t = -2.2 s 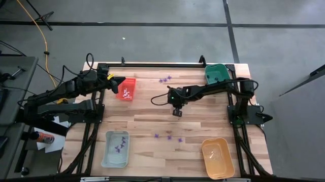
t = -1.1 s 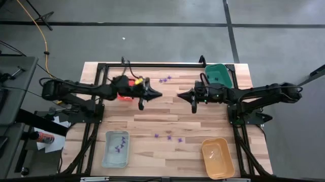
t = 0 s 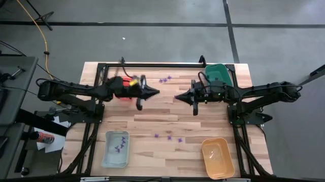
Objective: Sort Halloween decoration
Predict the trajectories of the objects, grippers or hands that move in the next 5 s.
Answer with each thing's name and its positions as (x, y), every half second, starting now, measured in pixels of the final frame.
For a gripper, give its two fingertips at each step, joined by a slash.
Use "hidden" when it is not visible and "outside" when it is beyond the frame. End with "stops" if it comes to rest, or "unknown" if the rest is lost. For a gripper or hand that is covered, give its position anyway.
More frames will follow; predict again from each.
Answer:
purple toy spider: (175, 97) (152, 116) (132, 133) (124, 139) (124, 138) stops
robot's left gripper: (160, 91)/(160, 91) (144, 76)/(144, 76) (143, 76)/(143, 76) (143, 76)/(143, 76) (143, 75)/(143, 75) (142, 74)/(142, 74) (142, 73)/(142, 73) (144, 85)/(144, 85) (146, 90)/(146, 90) (146, 90)/(146, 90) (150, 96)/(151, 97)
robot's right gripper: (176, 97)/(176, 97) (155, 117)/(155, 117) (130, 132)/(130, 132) (125, 141)/(125, 140) (127, 139)/(125, 132) (166, 121)/(164, 116) (184, 111)/(185, 108) (181, 90)/(182, 87) stops

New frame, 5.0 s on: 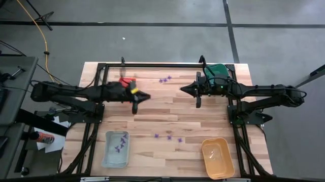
purple toy spider: (156, 135) hidden hidden hidden hidden (156, 98) (155, 97) hidden hidden hidden hidden
robot's left gripper: (150, 96)/(151, 97) (156, 119)/(155, 125) (157, 134)/(154, 139) (155, 135)/(155, 135) (154, 115)/(154, 115) (154, 95)/(154, 95) (154, 97)/(154, 97) (154, 96)/(154, 96) (154, 96)/(154, 96) (138, 85)/(139, 88) (138, 87)/(140, 89)
robot's right gripper: (181, 89)/(181, 88) (181, 92)/(181, 92) (182, 94)/(182, 94) (182, 94)/(182, 94) (181, 93)/(182, 93) (170, 93)/(171, 93) (154, 96)/(157, 96) (153, 97)/(156, 97) (156, 96)/(156, 96) (178, 95)/(178, 95) (192, 112)/(192, 112)

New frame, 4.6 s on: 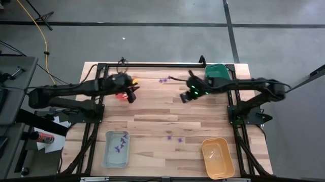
robot's left gripper: (137, 84)/(139, 87) (139, 87)/(140, 89) (139, 87)/(140, 90) (139, 87)/(140, 90) (139, 87)/(140, 90) (139, 87)/(140, 90) (142, 84)/(143, 87) (140, 85)/(140, 85) (136, 82)/(136, 82) stops
robot's right gripper: (183, 97)/(183, 97) (193, 119)/(193, 119) (213, 160)/(213, 160) (211, 162)/(211, 162) (218, 170)/(220, 167) (192, 156)/(191, 154) (172, 107)/(173, 102) (179, 90)/(179, 90) (181, 87)/(181, 86) stops

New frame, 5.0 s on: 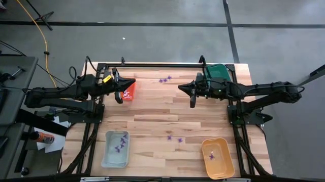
purple toy spider: (169, 77) (169, 77) hidden hidden hidden hidden (180, 117) (180, 117) (179, 117) hidden hidden
robot's right gripper: (178, 87)/(179, 86) (175, 87)/(176, 86) (169, 73)/(169, 73) (167, 77)/(167, 77) (169, 78)/(169, 78) (177, 93)/(177, 93) (185, 110)/(185, 110) (182, 113)/(182, 112) (180, 119)/(179, 113) (180, 120)/(179, 114) (180, 116)/(180, 116)

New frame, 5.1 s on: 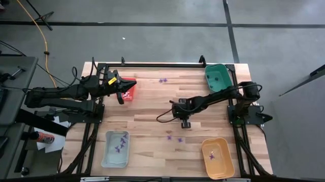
purple toy spider: hidden hidden (177, 93) (166, 92) (163, 92) (162, 92) (185, 129) hidden hidden hidden hidden
robot's left gripper: (136, 82)/(136, 82) (137, 82)/(137, 82) (144, 89)/(144, 89) (149, 91)/(149, 91) (149, 91)/(149, 91) (149, 91)/(149, 91) (149, 92)/(149, 92) stops
robot's right gripper: (180, 116)/(180, 116) (186, 106)/(186, 106) (181, 99)/(181, 99) (166, 91)/(166, 91) (164, 93)/(164, 93) (164, 93)/(164, 93) (177, 128)/(177, 128) (217, 165)/(217, 165) (215, 155)/(215, 155) (212, 153)/(212, 153) (215, 157)/(214, 151)

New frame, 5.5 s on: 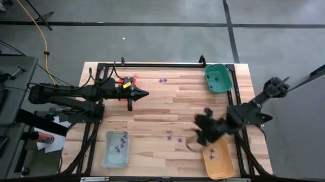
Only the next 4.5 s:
robot's right gripper: (192, 130)/(194, 124) (169, 103)/(169, 102) (167, 91)/(167, 91) (167, 90)/(167, 90) (167, 91)/(167, 91) (167, 91)/(167, 91) (170, 104)/(170, 104) (185, 136)/(185, 132) (183, 145)/(181, 140) (182, 143)/(180, 138)

